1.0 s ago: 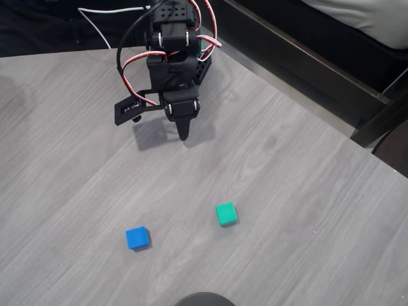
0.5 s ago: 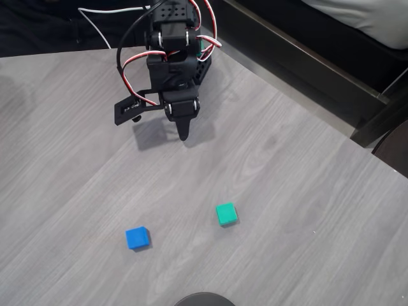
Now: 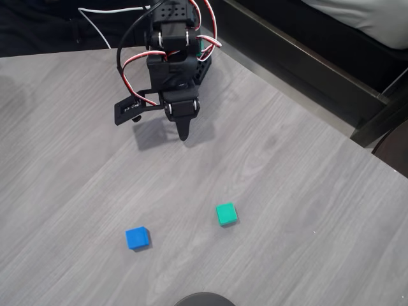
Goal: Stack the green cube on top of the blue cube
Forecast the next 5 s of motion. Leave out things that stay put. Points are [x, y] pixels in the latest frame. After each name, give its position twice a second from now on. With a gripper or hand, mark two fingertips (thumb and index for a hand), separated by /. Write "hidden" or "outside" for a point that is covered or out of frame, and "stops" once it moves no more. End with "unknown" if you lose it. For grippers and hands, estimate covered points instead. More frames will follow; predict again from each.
green cube: [226, 214] [226, 214] [226, 214] [226, 214] [226, 214] [226, 214] hidden hidden [177, 216] [144, 227] [128, 235]
black robot gripper: [184, 140]/[184, 136] [186, 140]/[186, 136] [189, 169]/[184, 162] [192, 197]/[183, 187] [227, 203]/[203, 200] [250, 208]/[216, 208] [244, 215]/[216, 212] [238, 219]/[215, 212] [200, 226]/[190, 208] [142, 243]/[142, 217] [126, 252]/[127, 224]
human hand: outside outside outside [40, 1]/[48, 6] [27, 1]/[39, 9] [21, 2]/[38, 14] [21, 3]/[37, 14] [23, 2]/[38, 13] [27, 2]/[39, 9] stops

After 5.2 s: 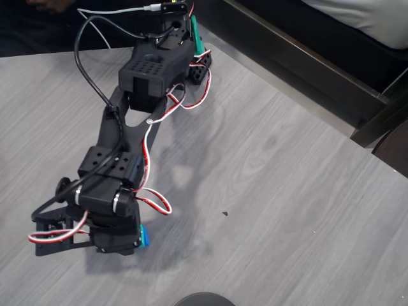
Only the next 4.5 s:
black robot gripper: [131, 252]/[131, 224] [136, 251]/[135, 225] [136, 251]/[135, 224] [135, 253]/[134, 225] [133, 255]/[132, 225] [129, 254]/[128, 222] [124, 249]/[121, 217] [156, 132]/[156, 126] [169, 135]/[169, 130] [182, 139]/[182, 135]

